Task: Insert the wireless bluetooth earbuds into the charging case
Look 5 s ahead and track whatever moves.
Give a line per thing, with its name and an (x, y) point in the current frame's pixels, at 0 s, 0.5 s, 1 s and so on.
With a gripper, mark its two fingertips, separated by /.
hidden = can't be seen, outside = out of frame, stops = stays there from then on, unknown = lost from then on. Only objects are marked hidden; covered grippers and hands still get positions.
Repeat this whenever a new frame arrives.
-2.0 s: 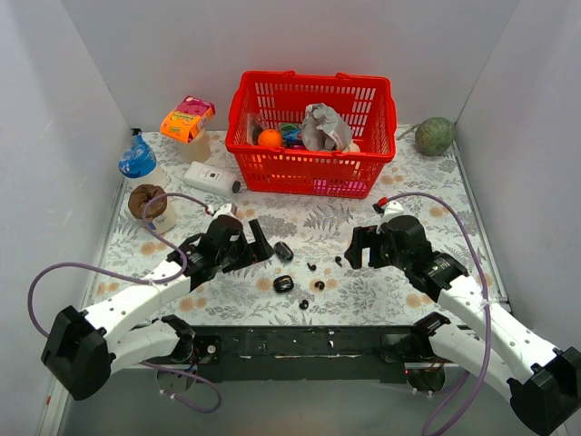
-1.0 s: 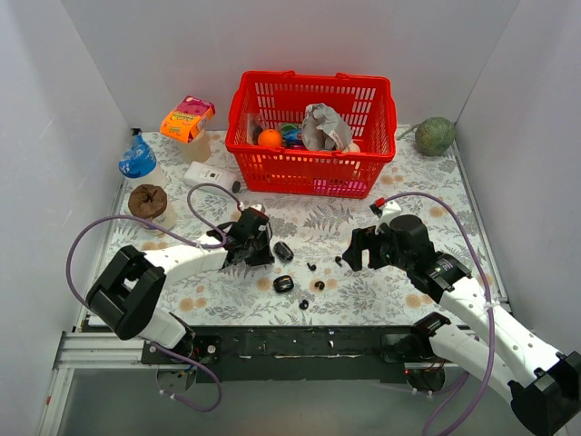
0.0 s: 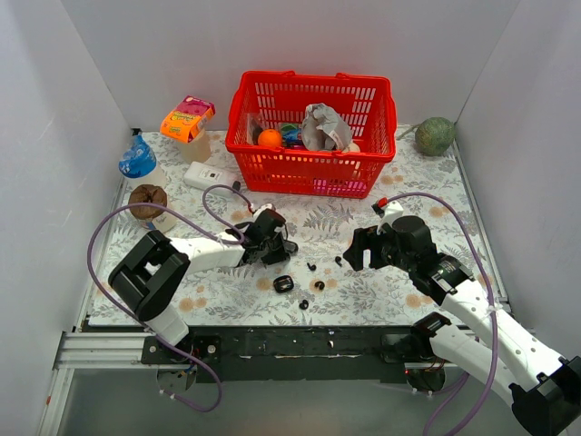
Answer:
black oval charging case: (287, 247) (287, 247) hidden hidden hidden hidden hidden hidden (285, 258) (293, 259) (295, 258)
robot's left gripper: (287, 257)/(288, 257) (260, 254)/(290, 245) (265, 239)/(296, 241) (267, 240)/(298, 246) (272, 245)/(302, 252) (270, 243)/(299, 250) (271, 243)/(298, 250) (274, 244)/(296, 250) (279, 244)/(298, 254) (291, 248)/(304, 270) (295, 247)/(307, 272)
robot's right gripper: (344, 254)/(368, 246) (345, 255)/(369, 248) (345, 254)/(369, 246) (344, 254)/(369, 247) (344, 254)/(368, 247) (344, 254)/(368, 247) (344, 254)/(368, 247) (344, 254)/(368, 247) (323, 241)/(346, 230) (292, 259)/(314, 243) (291, 260)/(313, 245)

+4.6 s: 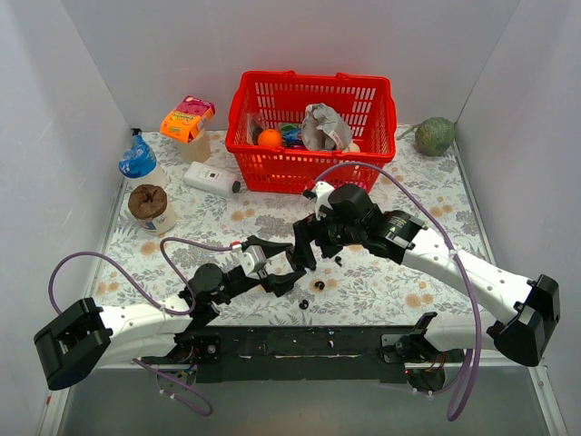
black oval charging case: (295, 259) (295, 258) (296, 257) (296, 257) (296, 256) (296, 254) (298, 249) (308, 238) (318, 235) (316, 241) (313, 242)
robot's left gripper: (293, 246)/(306, 270) (295, 247)/(307, 272) (292, 246)/(306, 270) (291, 244)/(305, 268) (291, 245)/(305, 268) (290, 244)/(305, 268) (292, 239)/(307, 261) (282, 230)/(308, 254) (298, 241)/(309, 269) (310, 239)/(318, 265) (309, 232)/(320, 257)
robot's right gripper: (292, 259)/(314, 243) (291, 259)/(313, 245) (296, 251)/(319, 239) (301, 248)/(313, 241) (297, 251)/(309, 244) (299, 249)/(304, 246) (306, 243)/(306, 243) (316, 227)/(316, 227) (323, 225)/(323, 225) (322, 228)/(322, 228) (319, 231)/(319, 231)

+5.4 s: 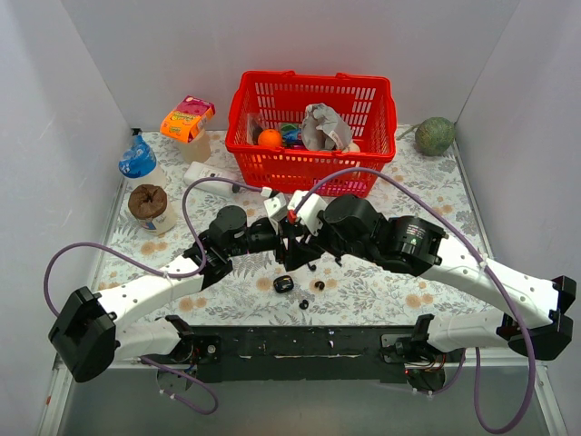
black oval charging case: (309, 243) hidden hidden (290, 258) (284, 259) (285, 261) (286, 263) (285, 253) (282, 242) stops
robot's left gripper: (311, 233)/(321, 255) (315, 241)/(319, 251) (315, 244)/(317, 252) (297, 258)/(299, 267) (295, 257)/(297, 267) (295, 258)/(297, 268) (295, 263)/(296, 273) (294, 249)/(297, 259) (291, 236)/(295, 245) stops
robot's right gripper: (317, 233)/(317, 233) (314, 236)/(314, 236) (314, 235)/(315, 233) (307, 249)/(319, 232) (295, 263)/(303, 246) (295, 258)/(300, 250) (298, 247)/(310, 230) (285, 251)/(304, 238) (283, 244)/(306, 240) (279, 236)/(303, 232) (276, 238)/(301, 234)

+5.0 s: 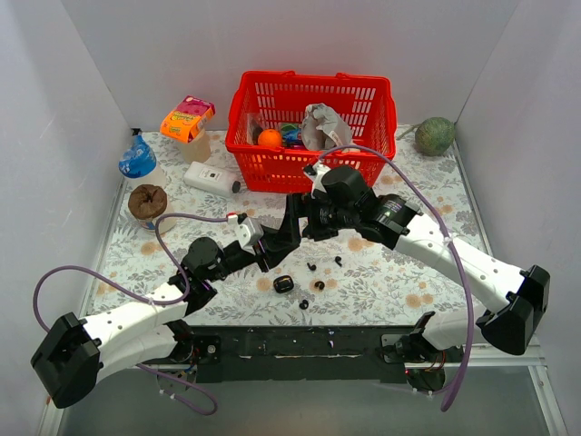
robot's left gripper: (295, 235)/(299, 243) (295, 236)/(300, 245) (294, 233)/(302, 248) (291, 228)/(305, 254) (296, 237)/(302, 248) (298, 237)/(304, 249) (299, 239)/(303, 248) (297, 235)/(301, 244) (296, 240)/(299, 248) (300, 240)/(304, 248) (303, 243)/(306, 251)
robot's right gripper: (276, 238)/(301, 234) (279, 239)/(296, 235) (279, 239)/(296, 236) (279, 240)/(297, 236) (281, 241)/(299, 236) (282, 241)/(299, 236) (282, 240)/(299, 235) (280, 233)/(297, 227) (294, 222)/(317, 210) (306, 248)/(306, 248) (300, 248)/(300, 248)

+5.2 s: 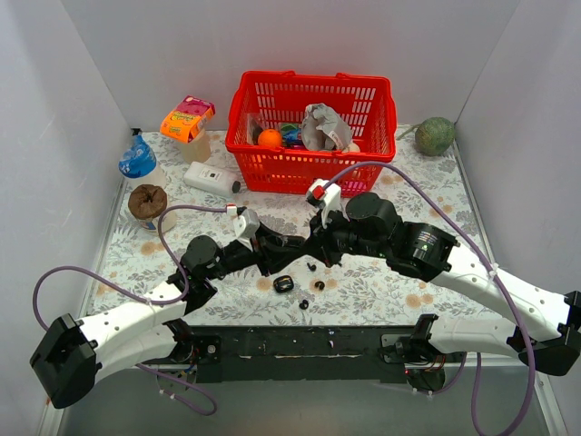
black oval charging case: (291, 242) (291, 246) (290, 251) (290, 256) (290, 262) (290, 261) (292, 263) (292, 264) (281, 263) (267, 267) (273, 267)
robot's left gripper: (302, 244)/(305, 252) (299, 246)/(302, 255) (299, 253)/(301, 261) (302, 261)/(303, 270) (305, 267)/(305, 276) (304, 266)/(304, 275) (303, 270)/(303, 279) (303, 271)/(303, 280) (287, 269)/(288, 278) (280, 273)/(281, 281) (283, 270)/(285, 277)
robot's right gripper: (300, 247)/(300, 247) (300, 242)/(300, 242) (298, 237)/(313, 225) (297, 256)/(315, 229) (292, 265)/(308, 238) (293, 262)/(309, 238) (299, 249)/(317, 228) (300, 256)/(310, 238) (329, 236)/(352, 225) (333, 262)/(354, 255) (326, 266)/(338, 260)

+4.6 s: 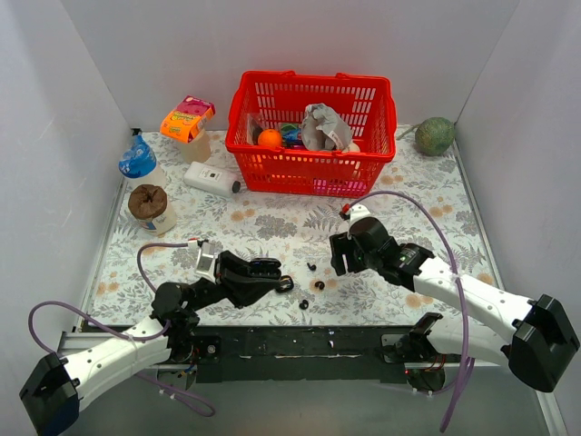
black oval charging case: (265, 267) (274, 267) (274, 268) (273, 269) (272, 270) (272, 270) (272, 270) (272, 270) (279, 271) (293, 273) (304, 273)
robot's left gripper: (279, 272)/(280, 280) (284, 272)/(286, 278) (290, 276)/(291, 281) (285, 276)/(288, 282) (283, 276)/(286, 283) (282, 276)/(285, 283) (283, 277)/(285, 283) (283, 277)/(286, 283) (283, 277)/(286, 283) (297, 276)/(299, 286) (316, 281)/(315, 291)
robot's right gripper: (332, 262)/(353, 254) (327, 268)/(338, 262) (328, 272)/(335, 268) (317, 288)/(331, 279) (320, 284)/(333, 277) (321, 280)/(334, 275) (318, 282)/(330, 278) (316, 285)/(322, 282) (322, 274)/(322, 274) (317, 281)/(317, 281) (313, 282)/(313, 282)

